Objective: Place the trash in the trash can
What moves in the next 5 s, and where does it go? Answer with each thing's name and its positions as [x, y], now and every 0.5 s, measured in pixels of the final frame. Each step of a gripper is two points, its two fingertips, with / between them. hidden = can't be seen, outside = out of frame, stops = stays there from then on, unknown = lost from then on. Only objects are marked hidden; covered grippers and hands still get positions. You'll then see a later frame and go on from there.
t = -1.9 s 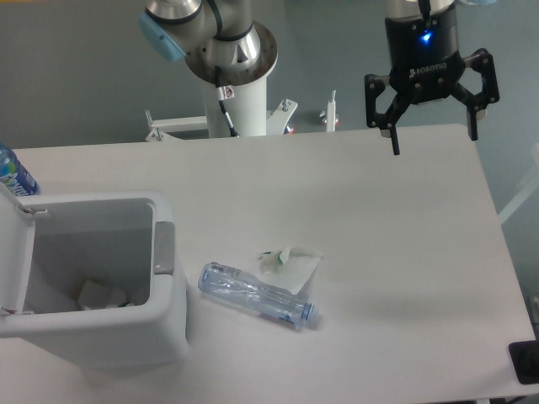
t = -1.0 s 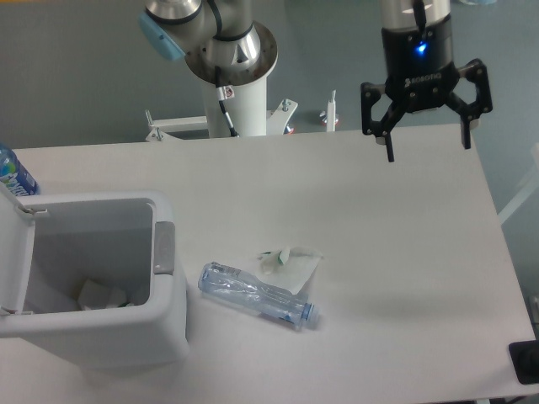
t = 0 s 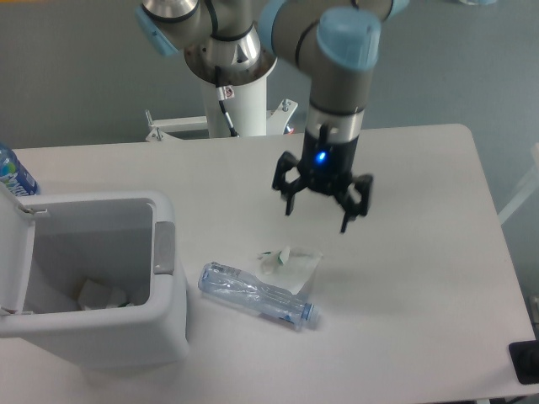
white crumpled plastic wrapper: [291, 268] [289, 268] [288, 268] [287, 268] [293, 265] [277, 258] [254, 251] [224, 250] [170, 267] [116, 284] [115, 285]
gripper: [342, 245]/[291, 230] [299, 274]/[257, 253] [294, 276]/[253, 256] [271, 268]/[271, 268] [273, 268]/[273, 268] [297, 274]/[297, 274] [322, 262]/[322, 262] [208, 243]/[208, 243] [91, 252]/[82, 249] [133, 251]/[55, 233] [286, 226]/[232, 242]

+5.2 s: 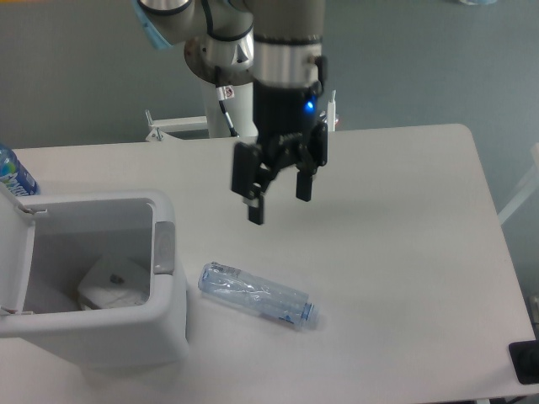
gripper: [311, 221]/[270, 248] [322, 246]/[298, 283] [332, 279]/[312, 318] [328, 294]/[309, 333] [314, 306]/[293, 345] [308, 307]/[286, 345] [311, 306]/[290, 343] [307, 309]/[288, 341] [305, 310]/[287, 340] [302, 311]/[286, 338] [300, 313]/[286, 336]

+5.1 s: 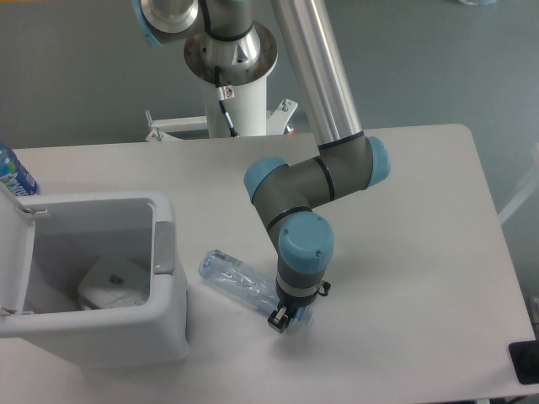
clear plastic bottle: [253, 289] [254, 287] [257, 284] [265, 280] [278, 272] [292, 267] [303, 258] [312, 243] [317, 224] [285, 218] [195, 233]
gripper: [300, 312]/[286, 336] [300, 313]/[287, 335] [304, 312]/[293, 331] [308, 316]/[302, 326] [325, 310]/[323, 314] [345, 306]/[344, 307] [358, 303]/[358, 303] [371, 289]/[371, 289] [397, 268]/[397, 268] [360, 271]/[360, 271] [226, 298]/[226, 298]

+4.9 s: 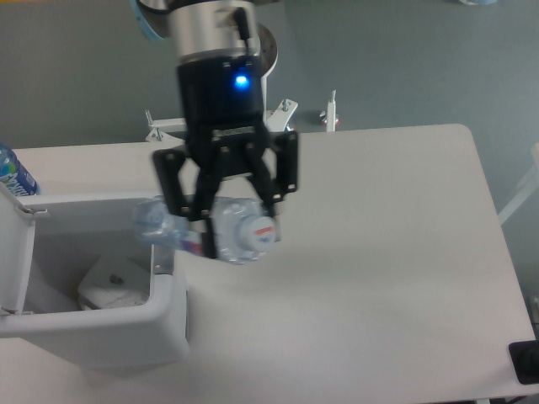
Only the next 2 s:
clear plastic bottle: [208, 227] [149, 253] [113, 268] [99, 272] [99, 274]
gripper: [261, 293]/[261, 293] [162, 325]/[159, 326] [138, 339]/[109, 344] [158, 300]/[71, 311] [301, 264]/[219, 285]

